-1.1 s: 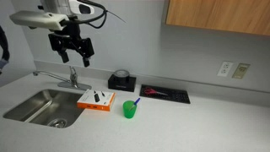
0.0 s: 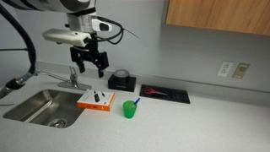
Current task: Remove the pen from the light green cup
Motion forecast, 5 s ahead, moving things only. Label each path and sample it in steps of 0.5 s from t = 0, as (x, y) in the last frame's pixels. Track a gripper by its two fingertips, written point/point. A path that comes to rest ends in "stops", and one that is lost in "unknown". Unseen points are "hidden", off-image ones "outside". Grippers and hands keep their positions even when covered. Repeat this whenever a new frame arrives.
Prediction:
pen with blue cap: (133, 106) (133, 106) (133, 106) (133, 106) (133, 106) (133, 106) (133, 107) (132, 104) (120, 101) (105, 109) (106, 118)
light green cup: (130, 109) (130, 109) (130, 109) (130, 109) (130, 109) (130, 109) (130, 109) (133, 114) stops
gripper: (102, 77)/(85, 72) (124, 93)/(109, 88) (124, 94)/(109, 89) (132, 102)/(118, 97) (143, 107)/(130, 101) (145, 106)/(135, 100) (141, 105)/(137, 102) (139, 97)/(137, 96) (127, 86)/(125, 85) (108, 103)/(105, 102) (111, 117)/(109, 116)

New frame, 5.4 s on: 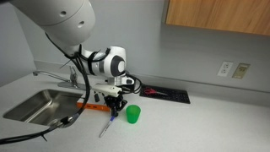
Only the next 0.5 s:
pen with blue cap: (107, 126) (113, 128)
gripper: (116, 116)/(113, 115) (122, 113)/(112, 109)

